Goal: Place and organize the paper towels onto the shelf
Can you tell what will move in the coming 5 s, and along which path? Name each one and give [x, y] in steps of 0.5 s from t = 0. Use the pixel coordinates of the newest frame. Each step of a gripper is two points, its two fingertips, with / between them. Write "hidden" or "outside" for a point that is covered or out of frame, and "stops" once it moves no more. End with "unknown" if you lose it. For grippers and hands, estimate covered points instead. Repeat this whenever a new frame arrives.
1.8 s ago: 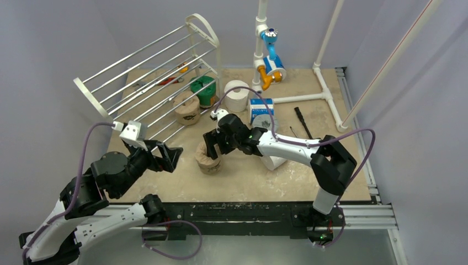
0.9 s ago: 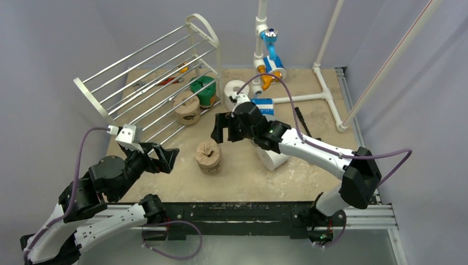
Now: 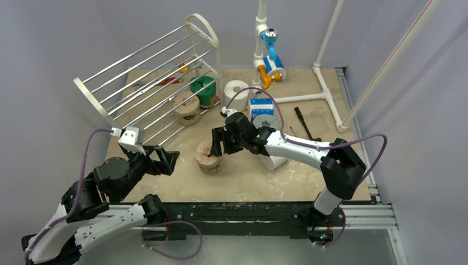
brown wrapped paper roll: [208, 157] [210, 158] [210, 158] [202, 151] [187, 143] [176, 138] [172, 133] [167, 131] [166, 130] [164, 129] [162, 128]
robot's left gripper: [154, 146]/[178, 151] [155, 147]/[178, 152] [154, 148]/[177, 153] [152, 148]/[176, 153] [149, 146]/[172, 151] [147, 146]/[170, 150] [146, 146]/[169, 151] stops
robot's right gripper: [212, 152]/[225, 149] [212, 155]/[225, 152] [214, 154]/[223, 152] [207, 150]/[215, 148] [190, 143]/[198, 141] [180, 137]/[188, 137] [176, 132]/[184, 133] [172, 130]/[179, 131] [172, 126]/[179, 128] [169, 126]/[179, 130] [169, 126]/[182, 132]

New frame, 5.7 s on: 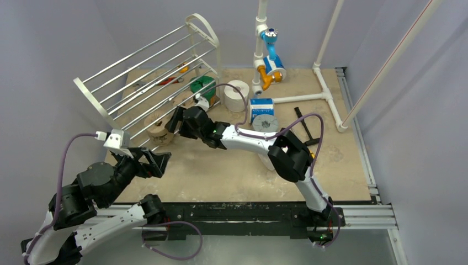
brown wrapped paper roll: [159, 128] [159, 128] [159, 128] [158, 128] [158, 127] [157, 126] [159, 124] [163, 122] [165, 120] stops
robot's right gripper: [166, 126]/[182, 130] [165, 134]/[182, 130] [165, 153]/[181, 139] [155, 148]/[174, 135] [150, 140]/[171, 130] [155, 141]/[176, 133] [158, 137]/[179, 130] [162, 134]/[183, 128] [164, 136]/[185, 130] [162, 138]/[183, 129] [192, 143]/[215, 134]

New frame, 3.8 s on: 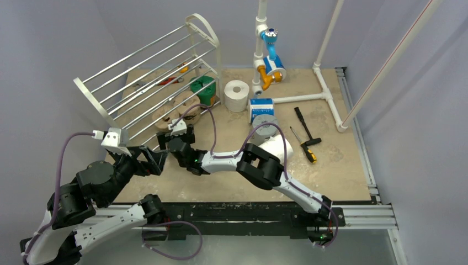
grey wrapped paper roll: [263, 130] [263, 130] [263, 130] [263, 130] [263, 130] [263, 130] [263, 130] [263, 130] [267, 129] [256, 137] [229, 151]
robot's left gripper: [143, 146]/[167, 150] [143, 146]/[167, 150] [146, 145]/[169, 149] [160, 143]/[183, 148] [169, 141]/[192, 146] [171, 141]/[193, 147] [171, 142]/[194, 147] [170, 142]/[193, 148] [169, 143]/[192, 148] [167, 143]/[190, 149] [158, 145]/[182, 149]
robot's right gripper: [163, 135]/[184, 128] [159, 135]/[181, 127] [178, 144]/[200, 135] [241, 123]/[264, 124] [276, 121]/[294, 130] [267, 126]/[283, 133] [267, 123]/[283, 131] [268, 124]/[278, 129] [275, 124]/[283, 128] [263, 126]/[273, 127] [230, 151]/[240, 148]

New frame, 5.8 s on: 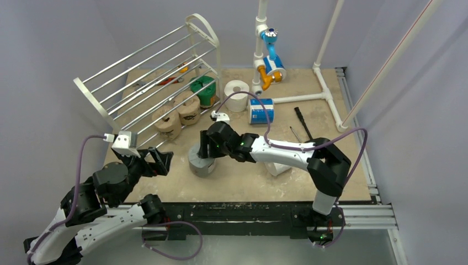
grey wrapped paper roll: [202, 160] [202, 160] [202, 160] [202, 160] [201, 160] [197, 159] [186, 157] [176, 155] [164, 152] [159, 149] [156, 147]
robot's left gripper: [147, 149]/[171, 152] [146, 150]/[170, 152] [146, 150]/[170, 152] [146, 151]/[169, 152] [142, 149]/[165, 150] [139, 148]/[163, 149] [136, 147]/[160, 148] [128, 147]/[152, 148] [118, 150]/[142, 149] [116, 150]/[140, 149] [114, 151]/[138, 150]
robot's right gripper: [200, 152]/[215, 150] [202, 146]/[218, 143] [209, 145]/[226, 144] [207, 150]/[222, 152] [204, 154]/[218, 155] [204, 156]/[214, 157] [202, 156]/[209, 156] [182, 150]/[189, 151] [169, 148]/[176, 148] [165, 144]/[172, 146] [161, 142]/[168, 144]

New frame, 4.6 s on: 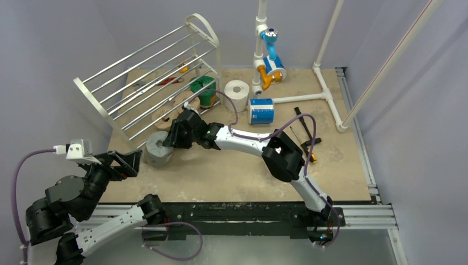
grey wrapped paper roll: [158, 149] [155, 147] [153, 146] [151, 146] [155, 153] [160, 163] [158, 170] stops
robot's right gripper: [164, 144]/[172, 146] [161, 141]/[168, 143] [159, 138]/[166, 140] [155, 137]/[164, 139] [151, 139]/[164, 140] [157, 142]/[174, 140] [183, 167]/[199, 158] [182, 183]/[194, 166] [166, 183]/[177, 166] [165, 180]/[177, 165] [165, 178]/[176, 165]

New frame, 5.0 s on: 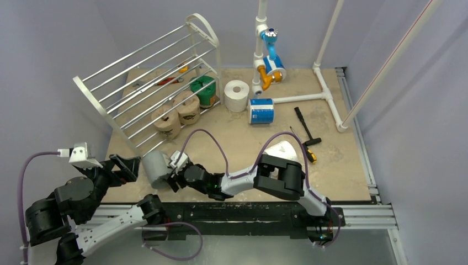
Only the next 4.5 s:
grey wrapped paper roll: [157, 170] [164, 170] [176, 172] [189, 175] [192, 175] [192, 175] [192, 175] [192, 175] [190, 173] [189, 171]
robot's left gripper: [115, 159]/[138, 157] [117, 159]/[141, 157] [132, 156]/[157, 156] [146, 155]/[170, 159] [178, 159]/[197, 172] [194, 164]/[209, 177] [197, 167]/[210, 178] [192, 166]/[207, 176] [195, 170]/[206, 177] [193, 169]/[198, 172]
robot's right gripper: [165, 178]/[176, 165] [173, 174]/[178, 167] [188, 166]/[192, 161] [195, 171]/[207, 156] [231, 167]/[246, 154] [236, 171]/[252, 160] stops

